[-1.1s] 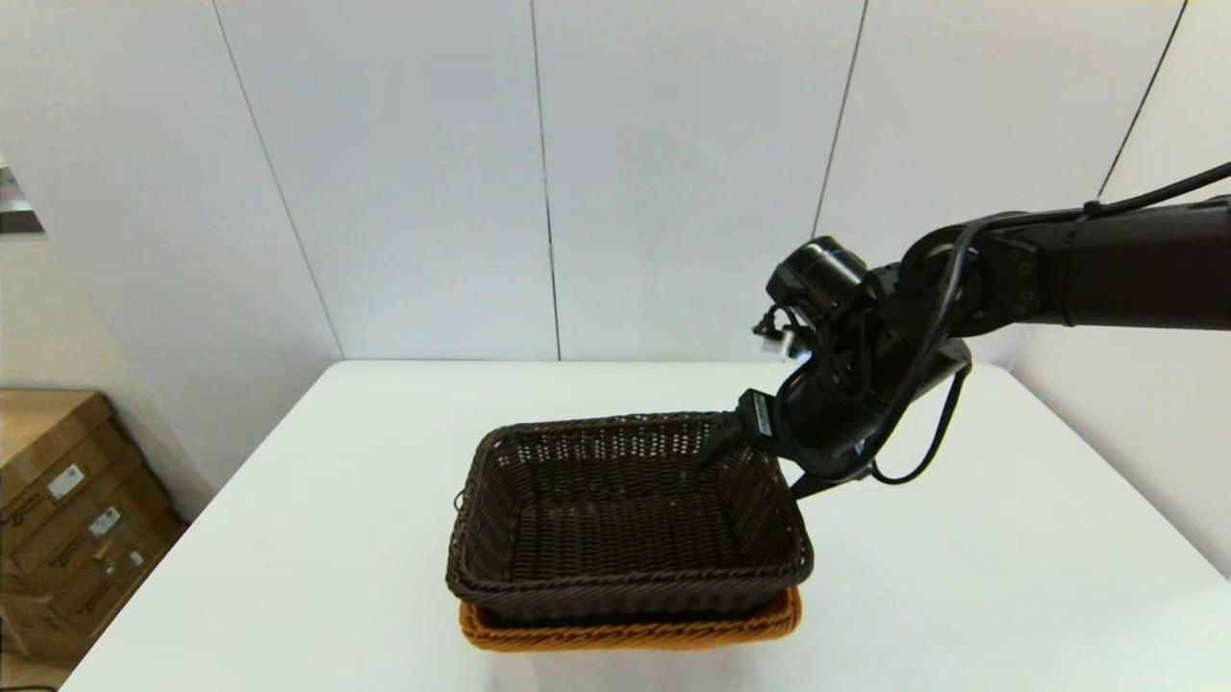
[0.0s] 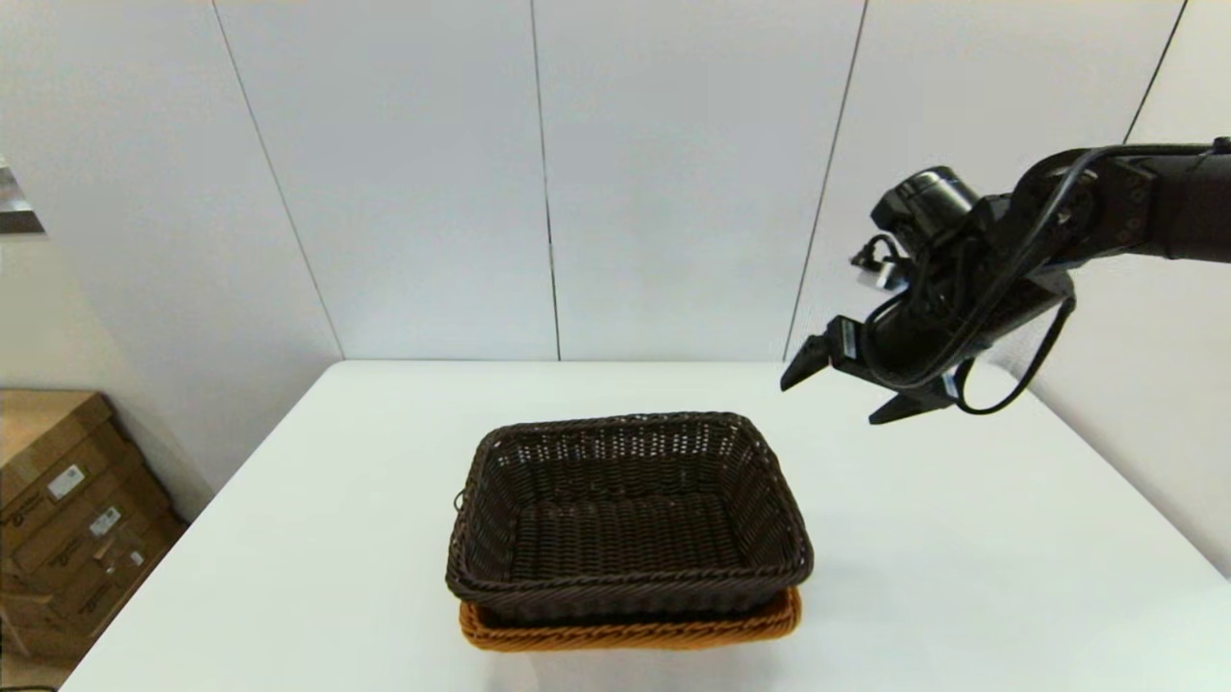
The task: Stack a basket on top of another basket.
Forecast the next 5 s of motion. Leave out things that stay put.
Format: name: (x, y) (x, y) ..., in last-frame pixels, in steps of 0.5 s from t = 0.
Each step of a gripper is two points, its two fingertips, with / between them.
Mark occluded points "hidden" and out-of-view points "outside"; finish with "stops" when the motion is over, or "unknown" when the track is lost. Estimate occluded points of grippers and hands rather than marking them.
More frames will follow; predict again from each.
robot's right gripper: (794, 388)/(878, 420) (931, 358)/(1013, 397) (1052, 366)/(1133, 420) (1221, 488)/outside outside outside outside outside outside outside outside

